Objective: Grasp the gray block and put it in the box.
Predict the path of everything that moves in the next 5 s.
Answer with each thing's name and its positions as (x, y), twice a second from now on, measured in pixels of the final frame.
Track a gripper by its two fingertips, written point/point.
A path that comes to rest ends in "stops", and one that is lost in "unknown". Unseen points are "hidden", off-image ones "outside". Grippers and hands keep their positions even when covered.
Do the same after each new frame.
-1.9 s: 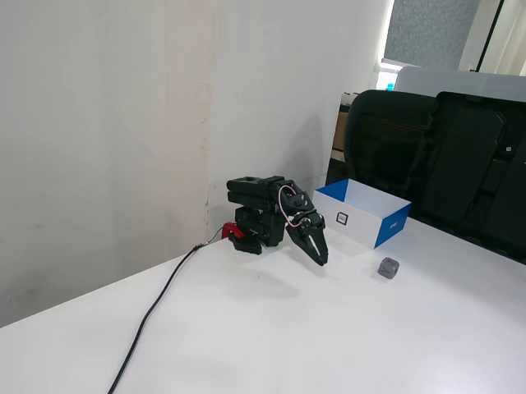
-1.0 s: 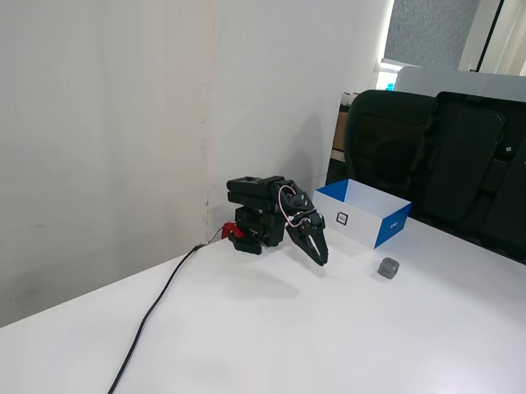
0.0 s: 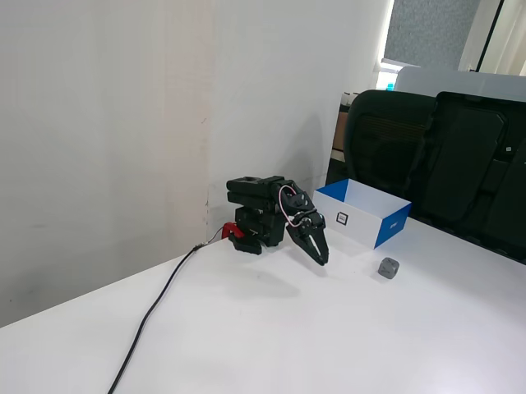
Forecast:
gripper: (322, 265)/(327, 263) (320, 266)/(325, 263) (318, 264)/(323, 261) (318, 251)/(323, 248) (325, 236)/(331, 234) (338, 238)/(344, 237) (350, 240)/(357, 240) (361, 246)/(381, 245) (371, 252)/(405, 249) (372, 260)/(409, 259) (370, 268)/(403, 269)

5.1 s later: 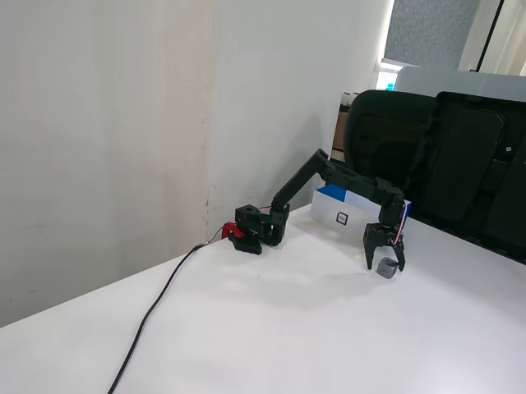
gray block: (387, 268) (379, 268) (376, 269) (374, 248) (369, 209) (356, 190) (356, 188) (358, 190) hidden hidden hidden
gripper: (370, 269)/(401, 271) (368, 270)/(393, 273) (365, 270)/(389, 275) (363, 250)/(387, 253) (360, 213)/(382, 209) (349, 196)/(365, 190) (350, 193)/(362, 187) (354, 193)/(362, 189) (360, 195)/(364, 192) (358, 200)/(363, 198) (352, 215)/(357, 215)

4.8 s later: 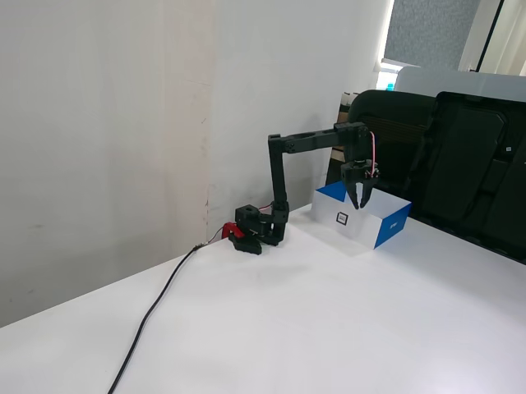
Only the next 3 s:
gripper: (357, 209)/(362, 208) (344, 226)/(349, 225) (321, 250)/(325, 250) (309, 266)/(314, 265) (305, 273)/(310, 272) (307, 269)/(312, 268) (307, 268)/(312, 267)

